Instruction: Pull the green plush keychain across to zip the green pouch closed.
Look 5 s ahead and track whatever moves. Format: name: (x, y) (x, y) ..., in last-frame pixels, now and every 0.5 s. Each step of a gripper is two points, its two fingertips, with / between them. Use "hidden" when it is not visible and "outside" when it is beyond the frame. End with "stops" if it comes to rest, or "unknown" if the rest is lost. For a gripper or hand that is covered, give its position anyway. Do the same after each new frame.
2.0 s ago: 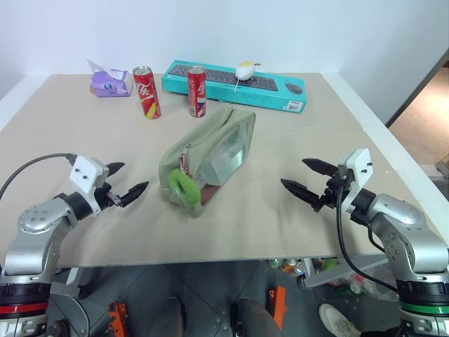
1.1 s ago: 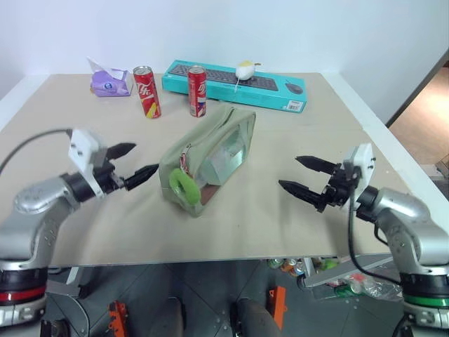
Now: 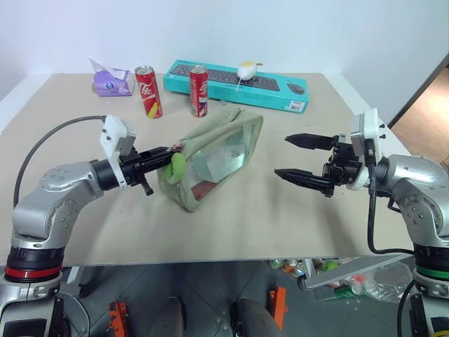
green zippered pouch: (211, 157) (229, 164) (244, 172) (250, 174) (250, 173) (249, 173) stops
green plush ring keychain: (175, 168) (188, 179) (194, 180) (195, 164) (194, 161) (187, 169) (185, 170) (187, 169) (181, 167) (181, 168) (182, 161)
left gripper: (170, 147)/(177, 152) (187, 154)/(191, 162) (199, 155)/(200, 163) (204, 145)/(203, 152) (203, 143)/(201, 151) (184, 116)/(190, 146) (158, 131)/(177, 161) (154, 159)/(177, 183) (174, 162)/(194, 186) (181, 161)/(198, 182) (184, 158)/(189, 164)
right gripper: (284, 138)/(274, 171) (292, 135)/(280, 167) (304, 130)/(289, 162) (307, 135)/(291, 166) (306, 139)/(290, 170) (307, 140)/(292, 171) (306, 147)/(294, 169) (303, 157)/(295, 166) stops

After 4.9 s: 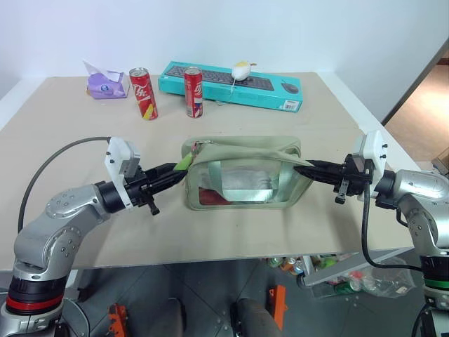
green plush ring keychain: (181, 166) (188, 137) (204, 138) (220, 139) (227, 139) (227, 137) (228, 137) (230, 139) (232, 139) (232, 139) (242, 131)
left gripper: (183, 165)/(188, 171) (188, 131)/(192, 136) (198, 131)/(201, 147) (207, 132)/(211, 158) (185, 144)/(194, 169) (186, 154)/(190, 161) (190, 154)/(192, 157) stops
right gripper: (302, 161)/(293, 168) (302, 160)/(293, 167) (303, 160)/(294, 167) (303, 160)/(294, 168) (303, 159)/(294, 167) (303, 159)/(294, 166) (304, 158)/(293, 170) (266, 121)/(259, 163) (243, 126)/(237, 167) (241, 138)/(239, 150) (256, 128)/(253, 138)

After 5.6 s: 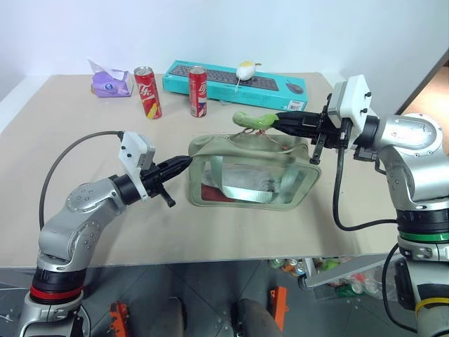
green zippered pouch: (252, 171) (251, 169) (250, 166) (263, 167) (263, 167) (262, 166) (262, 166) (262, 165) (260, 164) (253, 166) (255, 179)
green plush ring keychain: (255, 121) (276, 111) (329, 115) hidden hidden hidden hidden hidden hidden (309, 197) hidden
left gripper: (191, 157)/(192, 160) (189, 157)/(192, 159) (189, 154)/(191, 157) (189, 151)/(192, 154) (180, 151)/(187, 159) (183, 152)/(197, 170) (203, 151)/(215, 165) (209, 154)/(212, 158) (206, 152)/(210, 156) (186, 139)/(206, 161) (176, 153)/(195, 177)
right gripper: (274, 115)/(270, 124) (295, 105)/(291, 114) (346, 110)/(340, 116) (304, 168)/(300, 173) (303, 168)/(300, 173) (303, 165)/(299, 170) (304, 166)/(300, 170) (302, 172)/(299, 176) (298, 171)/(295, 175) (335, 145)/(312, 171) (334, 158)/(315, 184)

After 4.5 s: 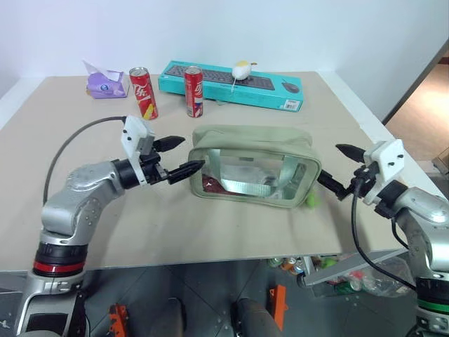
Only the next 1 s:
green zippered pouch: (253, 166) (255, 179) (254, 191)
left gripper: (186, 139)/(206, 161) (176, 153)/(195, 177) (171, 172)/(191, 197)
right gripper: (335, 145)/(312, 171) (334, 158)/(315, 184) (330, 174)/(314, 204)

